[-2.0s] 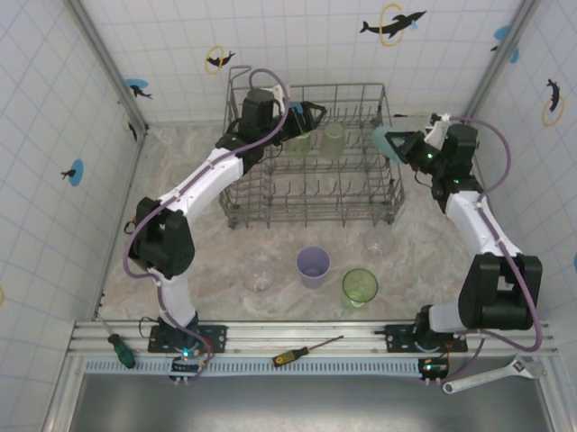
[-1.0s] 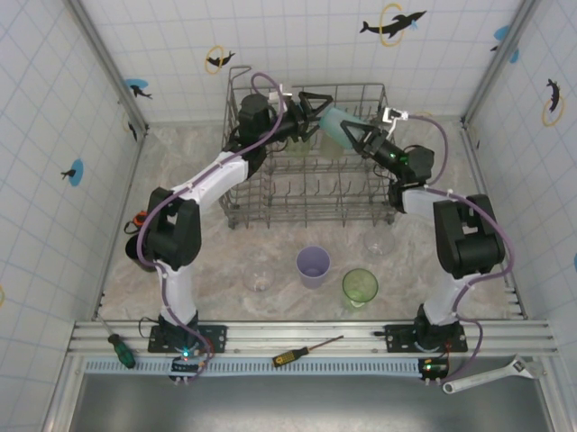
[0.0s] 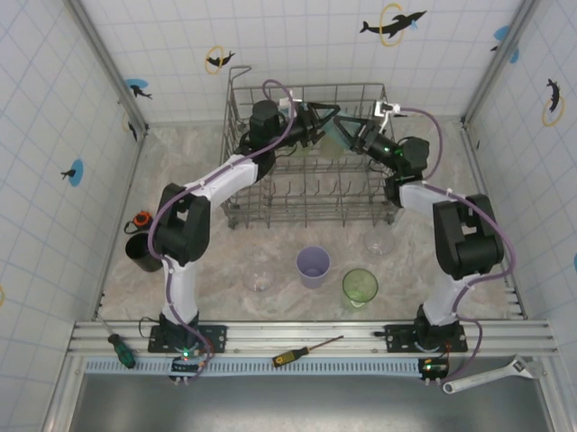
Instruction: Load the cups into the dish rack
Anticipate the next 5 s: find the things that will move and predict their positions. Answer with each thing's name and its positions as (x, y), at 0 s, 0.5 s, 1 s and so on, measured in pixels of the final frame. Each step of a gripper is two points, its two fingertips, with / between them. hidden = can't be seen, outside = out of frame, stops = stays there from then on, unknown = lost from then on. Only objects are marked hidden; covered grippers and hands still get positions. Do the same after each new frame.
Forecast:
teal cup: (340, 129) (354, 122) (363, 123) (363, 130) (365, 131) (366, 136) (362, 144) (360, 149) stops
robot's left gripper: (335, 122)/(339, 110) (339, 92)/(348, 84) (343, 109)/(359, 107) (354, 117)/(370, 118) (353, 118)/(369, 119) (356, 121)/(374, 125) (353, 118)/(376, 123) (349, 117)/(377, 122) (330, 83)/(363, 87) (262, 126)/(299, 132) (243, 156)/(279, 163)
robot's right gripper: (336, 117)/(334, 121) (380, 116)/(395, 122) (413, 150)/(439, 160) (413, 165)/(439, 176) (413, 165)/(438, 177) (413, 164)/(439, 175) (413, 164)/(439, 174) (412, 165)/(437, 175) (390, 149)/(417, 159) (355, 138)/(388, 146) (342, 145)/(371, 147)

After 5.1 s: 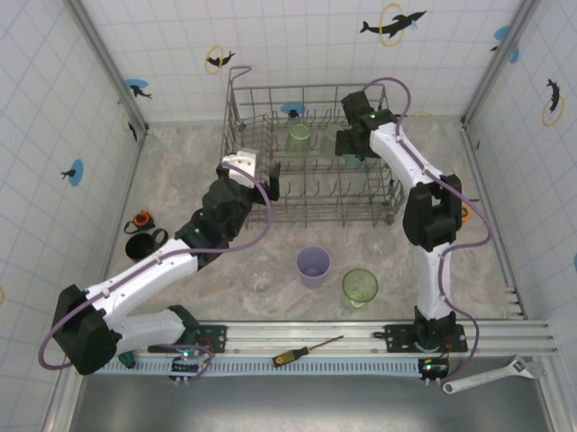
robot's left gripper: (242, 157)/(278, 165) (244, 162)/(279, 169) (246, 164)/(281, 172) (246, 166)/(281, 174) (246, 167)/(280, 175) (244, 170)/(279, 178) (240, 172)/(275, 180) (228, 184)/(263, 185) (251, 216)/(281, 213) (273, 239)/(302, 242) (291, 255)/(307, 259)
robot's right gripper: (344, 149)/(372, 151) (348, 158)/(366, 159) (351, 155)/(365, 156) (360, 126)/(384, 129) (360, 128)/(390, 133) (355, 135)/(379, 139) (357, 138)/(383, 143) (374, 156)/(407, 165) (378, 190)/(409, 198) (378, 201)/(409, 211) (377, 200)/(409, 210)

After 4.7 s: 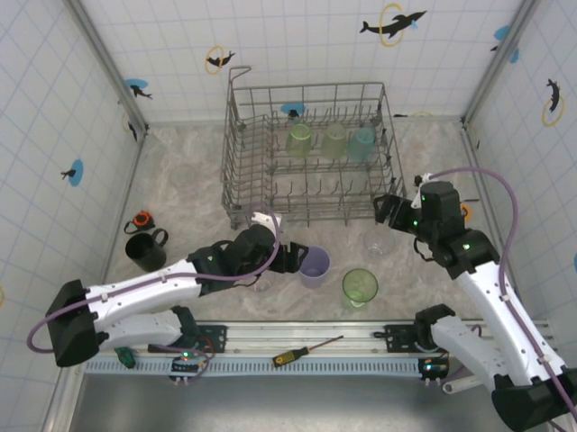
purple cup: (313, 266) (318, 259) (321, 248) (328, 229) (342, 208) (335, 176) (320, 143) (327, 140) (331, 138) (332, 137) (327, 137)
robot's left gripper: (281, 246)/(306, 251) (299, 254)/(307, 257) (306, 242)/(306, 242) (308, 222)/(309, 222) (321, 202)/(322, 203) (314, 172)/(315, 172) (300, 145)/(301, 145) (307, 139)/(307, 139) (311, 142)/(311, 142) (311, 142)/(312, 142) (308, 149)/(313, 146)
robot's right gripper: (376, 202)/(407, 211) (377, 200)/(409, 209) (375, 199)/(406, 208) (370, 193)/(401, 202) (370, 187)/(402, 194) (375, 168)/(405, 177) (368, 149)/(385, 161) (354, 139)/(363, 153) (347, 129)/(350, 145) (343, 123)/(342, 139) (341, 123)/(339, 135)

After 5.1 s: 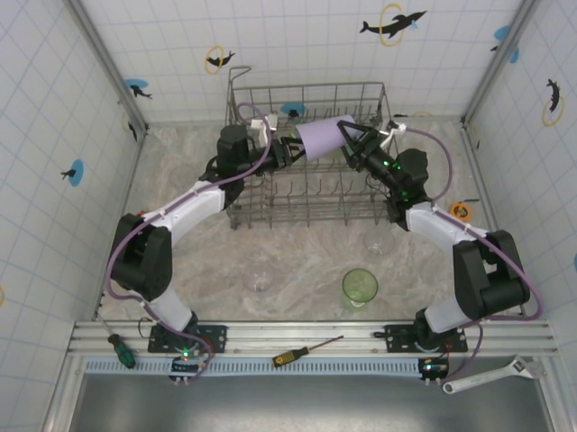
purple cup: (325, 137) (328, 136) (316, 130) (300, 130) (290, 130) (283, 139) (284, 146) (286, 154) (285, 159) (283, 164) (283, 168)
robot's left gripper: (305, 151)/(312, 146) (276, 153)/(294, 148) (249, 163)/(276, 161) (234, 166)/(264, 166) stops
robot's right gripper: (341, 123)/(339, 135) (343, 123)/(344, 135) (327, 117)/(338, 126) (301, 117)/(320, 121) (280, 120)/(302, 118) (272, 132)/(294, 129) (272, 136)/(294, 132) (275, 147)/(296, 143) (275, 151)/(295, 147) (270, 151)/(292, 147) (262, 153)/(292, 148)

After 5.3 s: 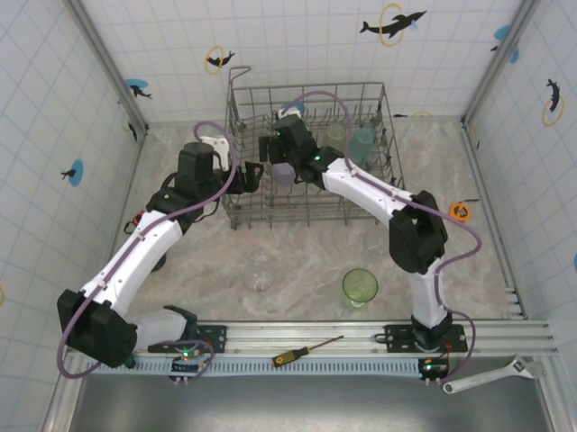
large translucent green cup: (359, 289) (359, 289) (359, 289) (359, 289) (359, 289) (359, 289) (359, 288) (358, 283) (359, 262) (364, 231) (345, 194)
robot's left gripper: (232, 169)/(262, 169) (231, 175)/(260, 173) (261, 194)/(291, 197) (291, 219)/(321, 228) (317, 247)/(342, 262) (331, 258)/(353, 274) (346, 273)/(356, 282) (351, 270)/(351, 270) (344, 253)/(344, 253) (351, 215)/(351, 215) (336, 187)/(337, 188)
robot's right gripper: (262, 142)/(294, 139) (297, 162)/(331, 161) (334, 168)/(369, 172) (362, 184)/(396, 191) (365, 184)/(400, 192) (368, 185)/(403, 193) (369, 188)/(403, 196) (373, 190)/(407, 199) (378, 190)/(411, 199) (382, 190)/(416, 200) (386, 182)/(418, 194)

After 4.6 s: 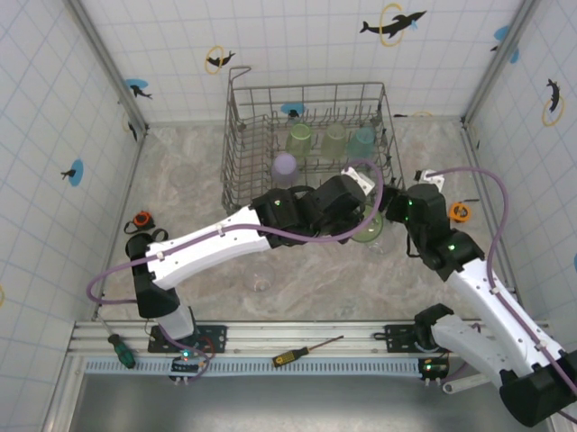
large translucent green cup: (365, 225) (340, 186) (316, 147) (307, 126) (308, 117) (314, 118) (315, 122) (315, 127) (315, 131) (317, 134) (318, 138)
robot's left gripper: (351, 211)/(351, 212) (333, 179)/(334, 179) (303, 138)/(303, 138) (275, 125)/(276, 125) (283, 121)/(284, 121) (288, 122)/(288, 122) (288, 130)/(288, 130) (288, 133)/(288, 132) (289, 140)/(289, 140) (285, 143)/(289, 134) (270, 149)/(282, 135)
robot's right gripper: (384, 188)/(417, 198) (385, 176)/(417, 188) (377, 162)/(405, 174) (364, 148)/(382, 163) (348, 138)/(358, 154) (338, 129)/(340, 145) (332, 114)/(330, 133) (329, 109)/(323, 130) (326, 115)/(320, 132) (328, 115)/(323, 131) (336, 117)/(336, 133)

